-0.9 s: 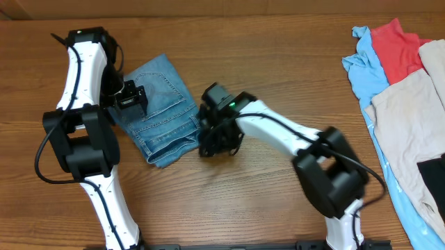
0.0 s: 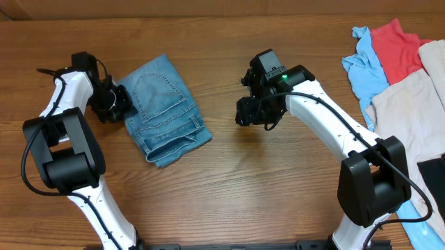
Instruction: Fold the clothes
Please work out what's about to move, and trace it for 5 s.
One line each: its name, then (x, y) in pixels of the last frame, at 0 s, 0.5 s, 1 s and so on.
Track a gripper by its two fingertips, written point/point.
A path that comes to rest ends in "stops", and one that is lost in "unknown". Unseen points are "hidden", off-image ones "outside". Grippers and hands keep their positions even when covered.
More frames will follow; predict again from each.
folded blue jeans: (163, 111) (113, 107) (84, 102) (82, 103) (68, 108) (57, 110) (51, 109) stops
robot's left gripper: (132, 114)/(135, 112) (63, 109)/(64, 108) (41, 75)/(69, 53) (147, 76)/(150, 75) (135, 113)/(135, 113) (88, 139)/(89, 139) (105, 113)/(108, 112) (160, 88)/(193, 89) (148, 86)/(187, 89) (132, 118)/(174, 119) (134, 133)/(175, 134)
robot's right gripper: (238, 122)/(253, 120) (238, 122)/(253, 121) (239, 124)/(254, 122) (239, 125)/(255, 124) (240, 126)/(255, 124) (240, 126)/(255, 124) (241, 121)/(257, 119) (263, 92)/(292, 95) (295, 84)/(330, 87) (319, 135)/(357, 136) (319, 151)/(357, 152)

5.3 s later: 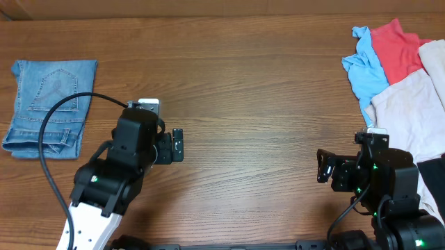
robot's left gripper: (138, 133)/(177, 134) (144, 136)/(181, 137) (148, 140)/(184, 142) (149, 141)/(184, 143) (149, 141)/(184, 143) (131, 135)/(169, 132) (127, 143)/(162, 140) (120, 145)/(157, 146) stops
robot's right gripper: (319, 152)/(357, 154) (314, 152)/(350, 152) (319, 140)/(356, 138) (313, 143)/(350, 138) stops

